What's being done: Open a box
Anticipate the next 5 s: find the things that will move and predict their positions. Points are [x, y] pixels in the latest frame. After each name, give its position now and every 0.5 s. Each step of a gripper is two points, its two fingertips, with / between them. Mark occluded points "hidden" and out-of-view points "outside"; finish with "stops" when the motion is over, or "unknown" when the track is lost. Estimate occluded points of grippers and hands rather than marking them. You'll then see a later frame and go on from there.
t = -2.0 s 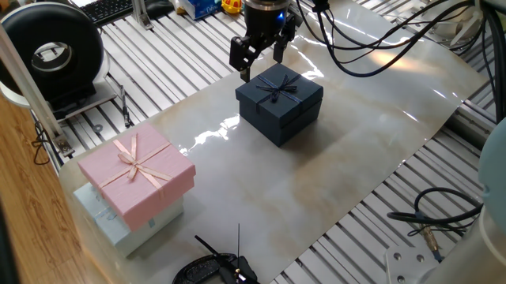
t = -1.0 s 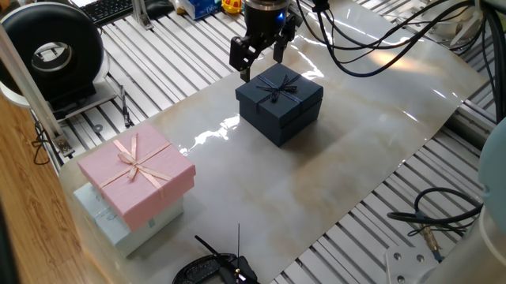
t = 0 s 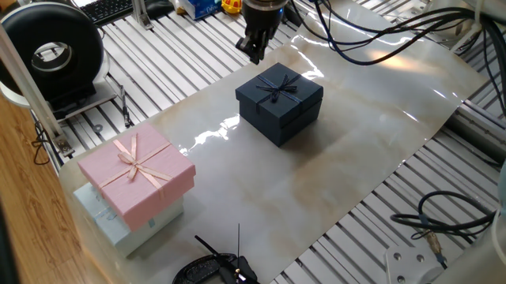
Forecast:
gripper: [256, 60]/[256, 60] [255, 59]/[255, 59] [255, 60]/[256, 59] [257, 61]/[257, 60] [256, 66]/[257, 66] [257, 67]/[257, 67] [257, 69]/[258, 68] [261, 86]/[275, 75] [273, 85]/[282, 72] [281, 82]/[285, 70] [279, 79]/[280, 66]

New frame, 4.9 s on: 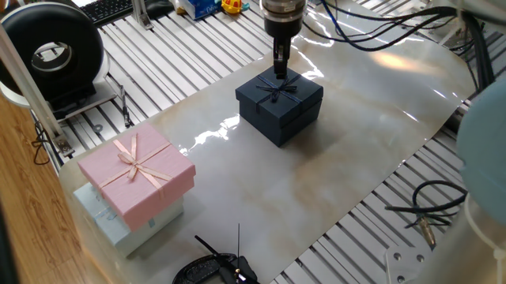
gripper: [280, 78]/[282, 65] [276, 81]/[277, 68] [271, 77]/[271, 66] [272, 81]/[271, 70] [271, 85]/[270, 75] [272, 88]/[272, 78] [278, 92]/[277, 82] stops

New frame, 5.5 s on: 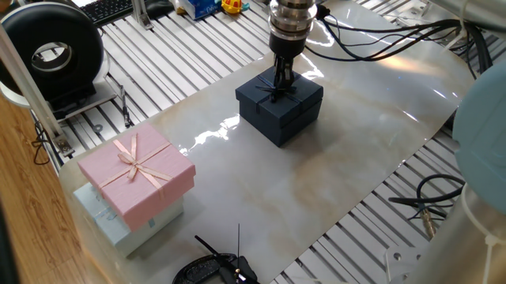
dark blue box lid with bow: [279, 92] [279, 95] [279, 97] [283, 90] [284, 84] [277, 84] [266, 83] [247, 86] [237, 92] [232, 97] [229, 106]
gripper: [278, 95]/[277, 86] [276, 92]/[275, 89] [275, 90]/[275, 90] [281, 81]/[281, 81] [282, 75]/[282, 75] [274, 75]/[274, 74] [263, 74]/[263, 74] [241, 78]/[241, 78] [232, 84]/[232, 83] [228, 91]/[229, 90] [224, 98]/[224, 97]

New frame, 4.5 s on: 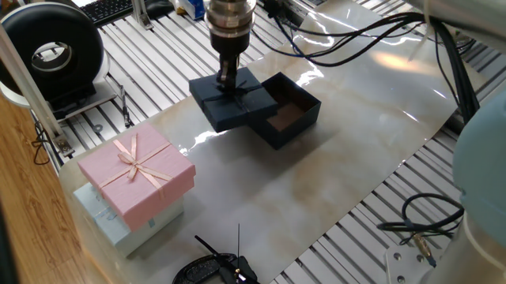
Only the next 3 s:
dark blue box lid with bow: [232, 97] [229, 106] [234, 109] [237, 112] [232, 123] stops
gripper: [230, 89]/[230, 88] [224, 97]/[224, 97] [229, 100]/[229, 100] [233, 104]/[234, 102] [232, 111]/[235, 96] [237, 97]/[238, 89] [235, 80]/[235, 80]

